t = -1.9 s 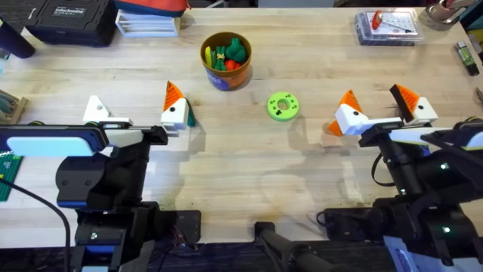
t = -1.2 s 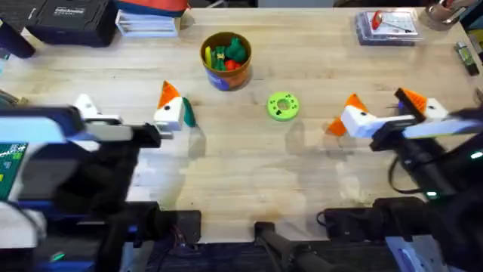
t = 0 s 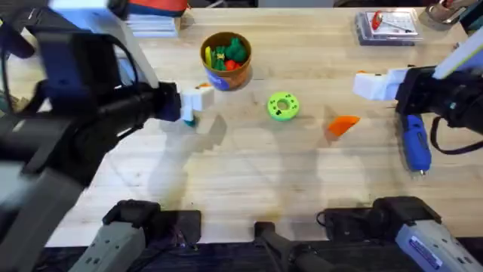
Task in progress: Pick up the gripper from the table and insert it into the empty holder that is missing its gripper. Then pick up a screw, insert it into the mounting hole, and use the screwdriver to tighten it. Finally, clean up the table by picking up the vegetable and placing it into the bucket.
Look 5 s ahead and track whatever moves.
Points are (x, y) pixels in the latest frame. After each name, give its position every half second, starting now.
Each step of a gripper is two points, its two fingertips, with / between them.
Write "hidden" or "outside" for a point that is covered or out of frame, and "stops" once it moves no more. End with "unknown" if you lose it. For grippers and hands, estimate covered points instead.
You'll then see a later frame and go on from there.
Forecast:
left gripper: (132, 77)/(206, 85) (137, 48)/(226, 72) (136, 62)/(224, 89) (153, 77)/(231, 106) (182, 95)/(244, 129) (194, 103)/(251, 140) (201, 107)/(254, 150) (206, 112)/(257, 158) stops
right gripper: (358, 73)/(409, 66) (357, 73)/(408, 67) (357, 73)/(408, 67) (357, 73)/(408, 67) (357, 73)/(408, 67) (357, 73)/(408, 67) (357, 73)/(408, 67) (357, 79)/(407, 74) (345, 112)/(384, 95) (335, 134)/(359, 112) (341, 126)/(348, 118)

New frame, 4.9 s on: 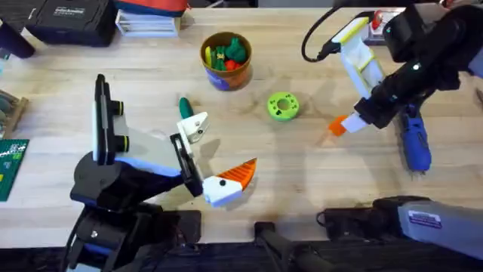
orange gripper finger: (343, 125) (355, 110) (312, 114) (269, 117) (231, 119) (219, 120) (211, 122) (208, 125) stops
left gripper: (207, 113)/(257, 158) (207, 113)/(257, 158) (207, 113)/(257, 158) (207, 113)/(257, 158) (207, 112)/(256, 158) (204, 111)/(254, 154) (202, 110)/(253, 150) (204, 112)/(254, 152) (220, 118)/(255, 155) (234, 122)/(256, 157) (234, 122)/(257, 157)
right gripper: (338, 128)/(346, 120) (353, 115)/(359, 108) (313, 116)/(318, 113) (272, 117)/(277, 119) (237, 118)/(241, 123) (225, 117)/(229, 123) (217, 117)/(221, 124) (210, 119)/(215, 126) (205, 112)/(218, 131) (220, 86)/(236, 114) (258, 92)/(285, 109)

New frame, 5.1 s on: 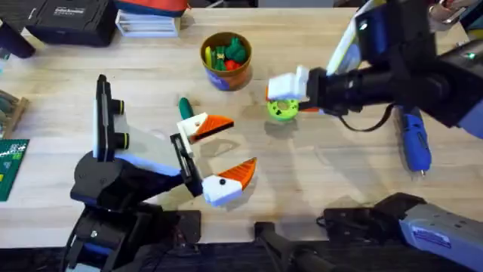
right gripper: (266, 95)/(296, 109) (271, 109)/(296, 111) (273, 115)/(287, 112) (276, 114)/(282, 113) (277, 113)/(280, 112) (276, 103)/(279, 102) (257, 82)/(260, 82) (214, 115)/(217, 115) (197, 126)/(200, 126) stops

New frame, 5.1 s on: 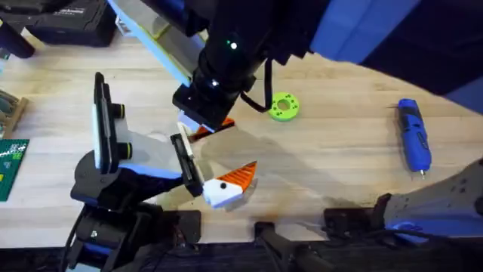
orange gripper finger: (212, 126) (213, 128) (214, 127) (214, 127) (214, 127) (214, 127) (220, 137) (224, 145) stops
small black screw: hidden hidden hidden (199, 125) (199, 125) (199, 125) (204, 136) (207, 144) stops
left gripper: (235, 122)/(257, 161) (235, 124)/(257, 163) (236, 124)/(257, 163) (236, 124)/(258, 164) (236, 124)/(258, 164) (236, 124)/(258, 164) (242, 135)/(251, 152) (246, 143)/(248, 144) stops
right gripper: (196, 126)/(199, 126) (196, 128)/(199, 128) (187, 139)/(208, 116) (207, 100)/(229, 66) (273, 124)/(306, 98) (291, 170)/(314, 130) (291, 176)/(310, 131) (299, 159)/(326, 120) (330, 126)/(370, 104) (375, 113)/(417, 102) (391, 118)/(435, 111)

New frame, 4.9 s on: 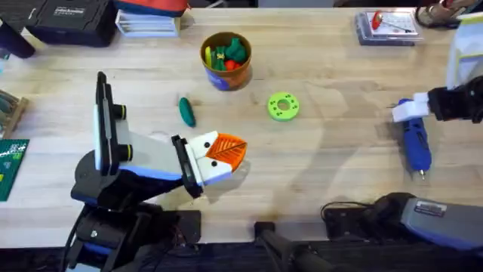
blue electric screwdriver: (414, 136) (414, 136) (411, 136) (410, 125) (439, 76) (389, 48) (324, 39) (268, 36) (240, 46) (213, 56) (191, 65)
right gripper: (393, 116)/(437, 109) (383, 128)/(428, 121) (392, 123)/(414, 119) (394, 111)/(414, 107) (429, 57)/(450, 56) (388, 15)/(408, 13) (318, 5)/(333, 3) (254, 6)/(265, 4) (222, 27)/(233, 22) (191, 48)/(201, 41) (165, 65)/(175, 56)

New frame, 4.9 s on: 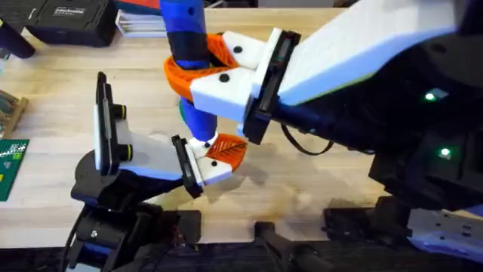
orange gripper finger: (224, 145) (224, 145) (224, 145) (224, 145) (224, 145) (224, 145) (224, 145) (217, 132) (202, 120) (189, 112) hidden
small black screw: (207, 144) (207, 144) (207, 144) (206, 142) (206, 141) (206, 141) (206, 141) (201, 127) (185, 116) (170, 109) hidden
blue electric screwdriver: (191, 64) (191, 69) (190, 74) (197, 53) (280, 44) (339, 69) (342, 79) stops
left gripper: (246, 143)/(248, 144) (246, 143)/(248, 144) (246, 143)/(248, 144) (246, 143)/(248, 144) (246, 143)/(248, 144) (246, 143)/(248, 144) (246, 143)/(248, 144) (239, 129)/(254, 158) (223, 115)/(248, 144) (193, 100)/(232, 119) (131, 86)/(199, 90)
right gripper: (165, 64)/(175, 56) (165, 67)/(174, 58) (164, 70)/(174, 60) (170, 47)/(180, 37) (254, 33)/(264, 24) (320, 68)/(327, 55) (323, 102)/(336, 65) (322, 97)/(347, 58) (311, 94)/(342, 55) (300, 93)/(335, 54) (300, 93)/(334, 54)

